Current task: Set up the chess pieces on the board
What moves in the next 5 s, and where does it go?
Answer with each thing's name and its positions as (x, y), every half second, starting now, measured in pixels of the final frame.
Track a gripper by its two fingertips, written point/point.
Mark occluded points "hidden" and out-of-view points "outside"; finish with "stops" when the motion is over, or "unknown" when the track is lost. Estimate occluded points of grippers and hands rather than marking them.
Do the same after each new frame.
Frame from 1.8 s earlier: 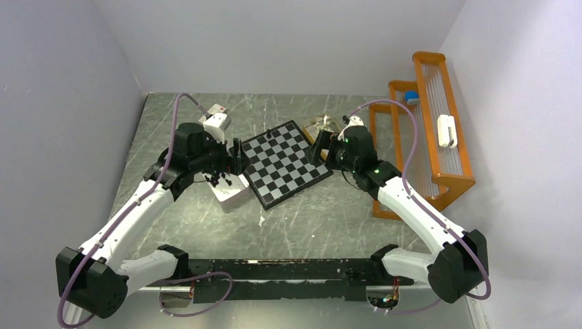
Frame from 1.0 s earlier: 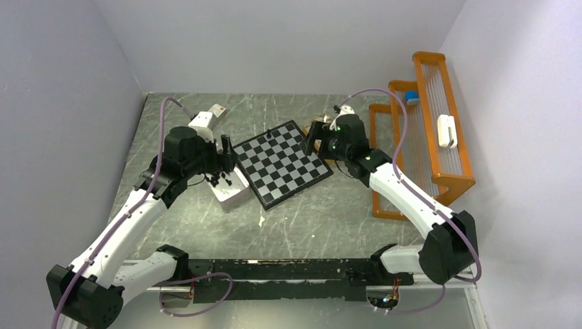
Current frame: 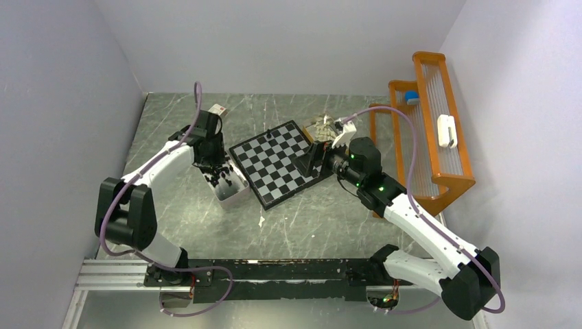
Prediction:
black chess pawn: (223, 175) (223, 175) (223, 175) (223, 175) hidden hidden hidden hidden (243, 155) stops
robot's left gripper: (213, 163)/(223, 162) (218, 170)/(224, 170) (220, 172)/(226, 172) (222, 173)/(225, 173) (222, 168)/(224, 168) (237, 143)/(238, 143) (243, 152)/(244, 152) stops
robot's right gripper: (293, 159)/(313, 154) (293, 161)/(314, 155) (294, 161)/(315, 156) (295, 162)/(317, 156) (297, 163)/(319, 156) (299, 165)/(321, 159) stops

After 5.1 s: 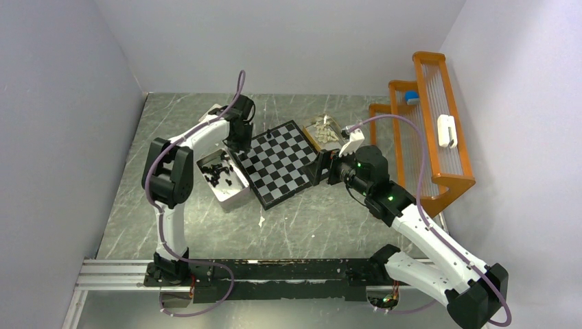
robot's left gripper: (241, 152)/(248, 153) (232, 142)/(239, 142) (219, 158)/(225, 157) (221, 163)/(227, 163) (222, 166)/(229, 166) stops

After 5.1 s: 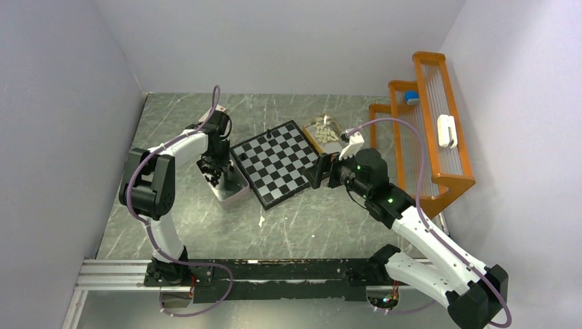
black chess piece: (226, 170) (221, 164) hidden hidden (243, 140) (245, 143) stops
robot's left gripper: (223, 170)/(226, 170) (222, 166)/(224, 166) (228, 140)/(229, 140) (242, 139)/(243, 139) (245, 140)/(247, 140) (246, 144)/(247, 144) stops

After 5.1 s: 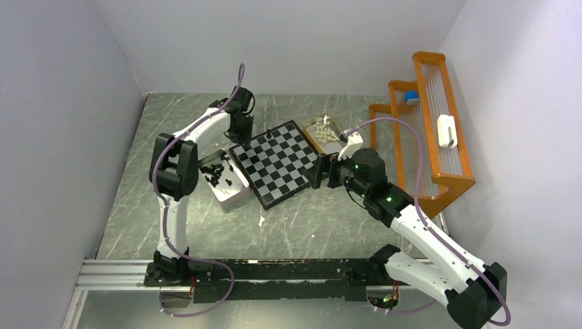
robot's left gripper: (244, 144)/(250, 145) (233, 144)/(239, 145) (226, 167)/(231, 167) (219, 178)/(225, 177) (222, 173)/(228, 172) (223, 178)/(229, 176) (226, 178)/(230, 177) (226, 178)/(230, 177) (226, 179)/(230, 178) (227, 180)/(229, 180) (226, 173)/(227, 173)

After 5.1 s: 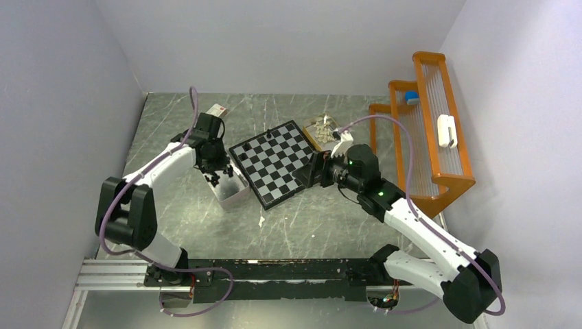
black chess pawn: (226, 171) (236, 160) (243, 159) (248, 159) (252, 158) (254, 162) (255, 166) (255, 165) (255, 161) hidden hidden
robot's left gripper: (226, 168)/(227, 168) (237, 153)/(238, 153) (243, 157)/(244, 157) (247, 158)/(247, 158) (249, 158)/(252, 157) (250, 160)/(254, 160) (253, 166)/(257, 166) (256, 167)/(256, 167) (256, 155)/(256, 155) (250, 143)/(251, 143) (253, 149)/(254, 149)
robot's right gripper: (293, 172)/(312, 168) (257, 181)/(271, 178) (234, 167)/(248, 164) (242, 164)/(245, 163) (250, 165)/(252, 164) (252, 169)/(254, 167) (251, 171)/(252, 169) (251, 173)/(252, 171) (258, 182)/(276, 163) (283, 174)/(304, 160) (294, 176)/(317, 163)

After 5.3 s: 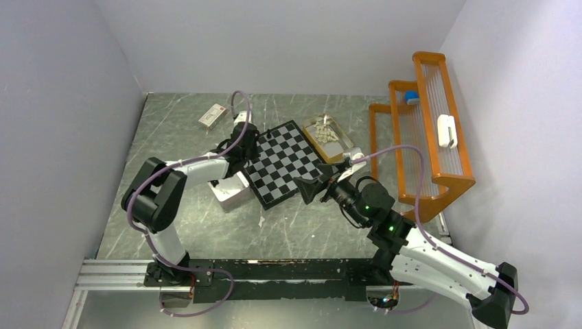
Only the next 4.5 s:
robot's left gripper: (254, 147)/(254, 147) (252, 149)/(253, 149) (252, 149)/(253, 149) (250, 149)/(253, 149) (250, 147)/(255, 147) (247, 139)/(252, 138) (219, 145)/(224, 144) (223, 158)/(228, 157) (226, 164)/(231, 164) (227, 157)/(233, 160)

